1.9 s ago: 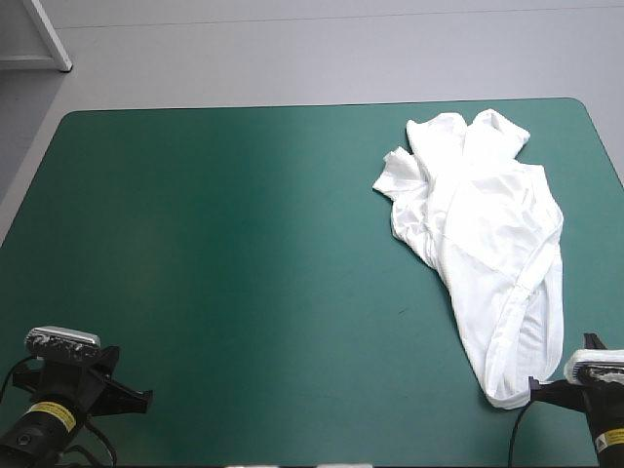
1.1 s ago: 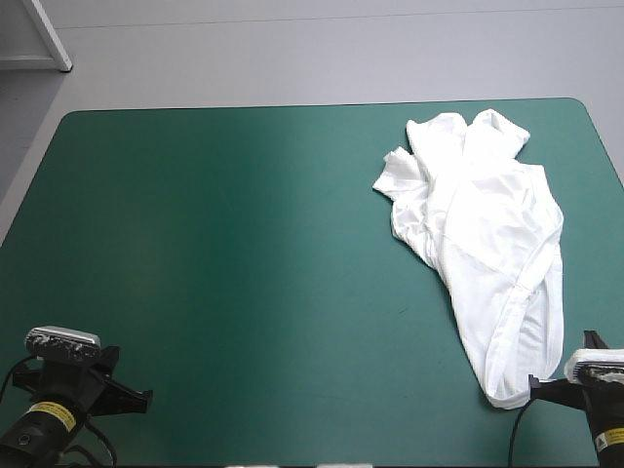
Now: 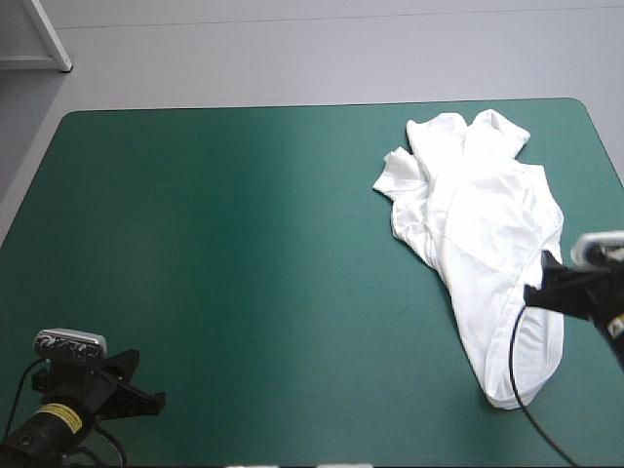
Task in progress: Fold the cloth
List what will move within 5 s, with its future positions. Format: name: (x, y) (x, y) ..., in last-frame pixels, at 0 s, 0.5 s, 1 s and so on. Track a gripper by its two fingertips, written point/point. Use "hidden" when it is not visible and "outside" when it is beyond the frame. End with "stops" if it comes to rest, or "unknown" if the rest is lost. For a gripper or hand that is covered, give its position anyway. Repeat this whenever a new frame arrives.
white cloth shirt: (487, 239) (487, 239) (487, 239) (485, 237) (442, 249) (346, 302) (281, 338) (274, 342) stops
left gripper: (133, 350)/(138, 352) (128, 349)/(133, 351) (118, 340)/(124, 342) (114, 336)/(119, 338) (85, 321)/(91, 323) (48, 310)/(53, 312) (44, 317)/(50, 319) (47, 337)/(74, 339) (61, 347)/(102, 350) (103, 329)/(133, 332) (146, 311)/(164, 314)
right gripper: (545, 252)/(587, 255) (493, 216)/(502, 191) (443, 212)/(447, 186) (439, 204)/(443, 196) (386, 216)/(389, 211) (297, 283)/(300, 277) (226, 324)/(229, 318) (265, 318)/(282, 299) (319, 322)/(347, 294) (373, 365)/(400, 339) (427, 407)/(453, 384)

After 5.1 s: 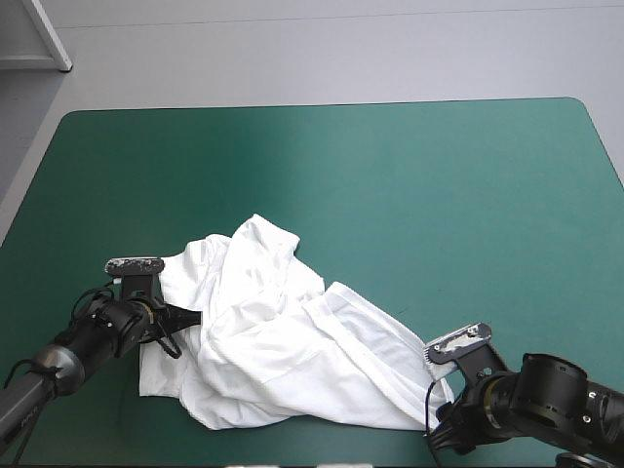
white cloth shirt: (274, 342) (274, 342) (268, 341) (252, 317) (253, 296) (255, 275) (274, 245) (292, 235) stops
left gripper: (154, 307)/(170, 311) (156, 309)/(162, 311) (139, 316)/(145, 318) (102, 243)/(109, 245) (63, 204)/(71, 206) (25, 164)/(33, 166) (73, 131)/(80, 133) (165, 125)/(171, 127) (190, 128)/(205, 125) (159, 127)/(186, 122) (167, 150)/(186, 159)
right gripper: (438, 415)/(463, 393) (404, 411)/(424, 388) (401, 392)/(405, 388) (420, 299)/(425, 294) (449, 216)/(455, 212) (477, 133)/(486, 129) (461, 92)/(469, 90) (435, 102)/(441, 101) (419, 118)/(439, 118) (397, 141)/(433, 137) (350, 220)/(381, 202)

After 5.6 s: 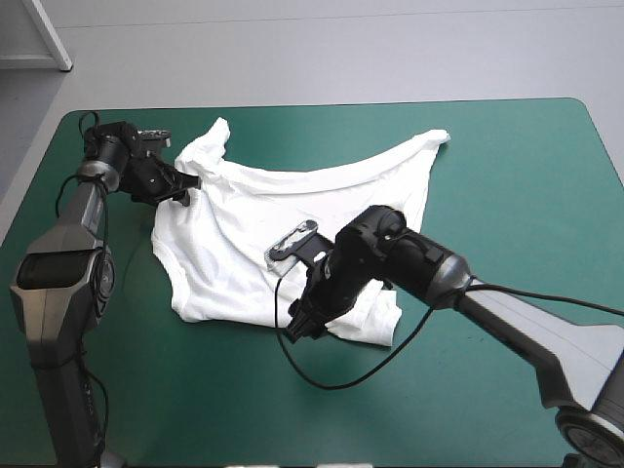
white cloth shirt: (294, 237) (294, 237) (294, 237) (291, 235) (267, 183) (249, 142) (258, 147) (247, 162) (268, 199) (292, 237) (291, 241)
left gripper: (176, 176)/(186, 203) (183, 183)/(186, 188) (183, 183)/(186, 188) (177, 184)/(180, 189) (103, 110)/(107, 115) (43, 50)/(49, 56) outside outside outside (174, 137)/(178, 141) (168, 166)/(180, 173)
right gripper: (293, 315)/(317, 281) (262, 332)/(281, 295) (253, 325)/(266, 305) (255, 311)/(259, 305) (329, 207)/(334, 202) (407, 103)/(415, 98) (502, 0)/(514, 0) (481, 4)/(491, 0) (429, 55)/(438, 52) (377, 112)/(383, 109) (398, 143)/(403, 130)

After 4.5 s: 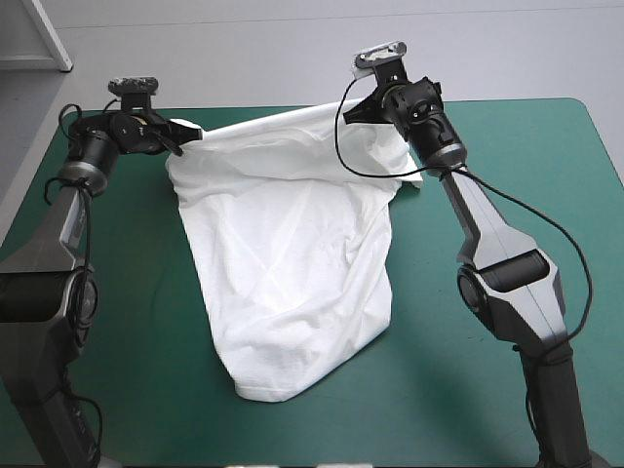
white cloth shirt: (292, 237) (291, 241) (291, 245) (291, 249) (291, 249) (291, 249) (290, 244) (289, 239) (277, 181) (263, 152) (262, 161)
left gripper: (175, 136)/(178, 139) (168, 165)/(180, 172) (161, 194)/(182, 204) (162, 221)/(189, 234) (189, 241)/(213, 253) (209, 244)/(216, 248) (205, 232)/(209, 235) (197, 218)/(201, 221) (150, 129)/(155, 132) (44, 35)/(53, 39) (60, 40)/(69, 43)
right gripper: (376, 110)/(382, 108) (397, 141)/(402, 129) (417, 172)/(422, 149) (432, 213)/(437, 181) (429, 284)/(437, 251) (405, 309)/(413, 278) (392, 293)/(398, 272) (382, 271)/(386, 261) (394, 163)/(398, 156) (510, 35)/(518, 32) (511, 25)/(520, 24)

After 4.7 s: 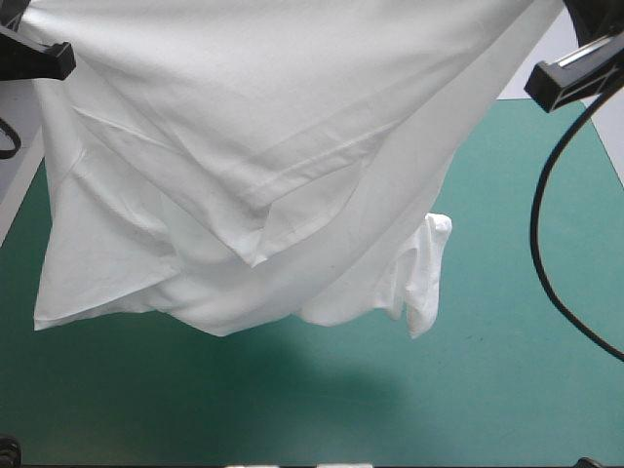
white cloth shirt: (260, 148) (263, 166) (266, 184) (268, 198) stops
left gripper: (12, 12)/(21, 16) (82, 52)/(91, 55) (153, 93)/(160, 95) (201, 134)/(209, 136) (176, 176)/(194, 181) (152, 218)/(180, 225) (138, 249)/(170, 257) (155, 247)/(174, 253) (172, 246)/(178, 249) stops
right gripper: (556, 0)/(565, 0) (491, 36)/(500, 35) (427, 72)/(434, 70) (380, 108)/(386, 104) (393, 146)/(398, 132) (406, 183)/(409, 160) (412, 215)/(415, 184) (400, 227)/(403, 198) (385, 241)/(389, 213) (351, 264)/(357, 240) (351, 255)/(354, 248)

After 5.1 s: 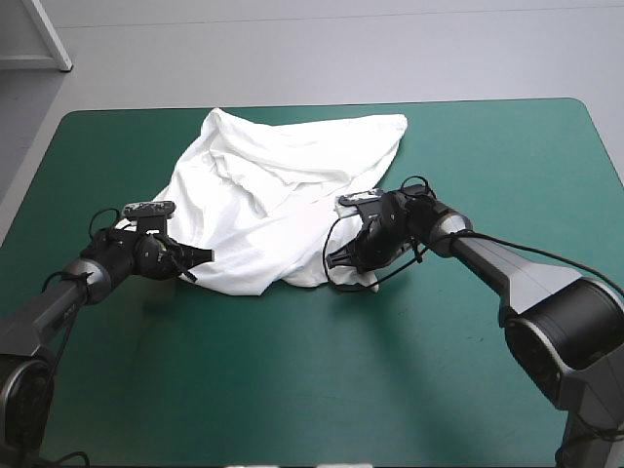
white cloth shirt: (270, 199) (270, 167) (270, 146) (271, 172) (303, 177) (326, 182) (329, 197) stops
left gripper: (171, 249)/(175, 252) outside outside outside (102, 58)/(109, 61) (179, 90)/(193, 89) (200, 120)/(231, 116) (191, 139)/(222, 143) (214, 193)/(243, 201) (231, 250)/(259, 255) (244, 251)/(257, 255)
right gripper: (351, 254)/(354, 249) (461, 117)/(468, 112) (552, 5)/(562, 0) outside (471, 17)/(479, 15) (431, 65)/(443, 64) (411, 113)/(441, 112) (425, 118)/(450, 103) (444, 182)/(462, 160) (465, 258)/(471, 230) (447, 256)/(451, 241)

